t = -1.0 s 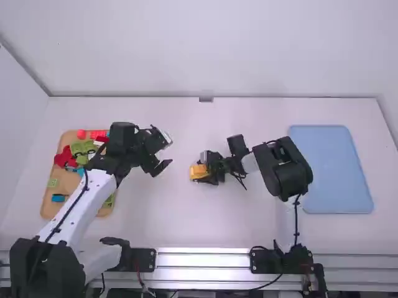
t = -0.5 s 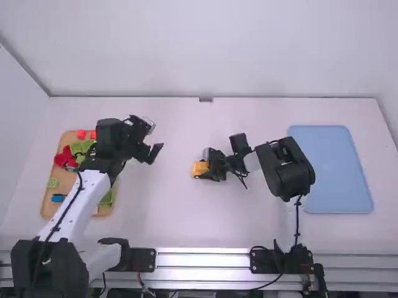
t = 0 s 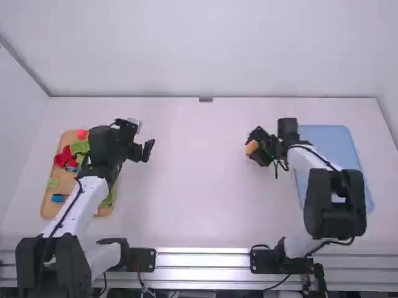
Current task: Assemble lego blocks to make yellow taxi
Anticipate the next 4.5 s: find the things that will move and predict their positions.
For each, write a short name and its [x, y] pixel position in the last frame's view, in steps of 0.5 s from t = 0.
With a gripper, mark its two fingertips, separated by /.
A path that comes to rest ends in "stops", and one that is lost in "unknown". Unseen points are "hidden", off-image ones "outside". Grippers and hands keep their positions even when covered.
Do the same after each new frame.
yellow lego taxi: [253, 149] [298, 152] [315, 158] hidden hidden hidden [315, 161] stops
robot's left gripper: [130, 131]/[153, 140] [120, 134]/[145, 136] [117, 140]/[142, 139] [115, 134]/[141, 133] [114, 122]/[140, 123] [117, 139]/[134, 140] [126, 165]/[132, 165] [131, 173]/[131, 173] [128, 170]/[128, 170] unknown
robot's right gripper: [251, 155]/[260, 145] [310, 145]/[324, 143] [303, 155]/[326, 158] [288, 133]/[314, 130] [275, 119]/[300, 114] [276, 135]/[294, 134] [279, 162]/[286, 163] [278, 180]/[278, 180] [282, 173]/[282, 173] unknown

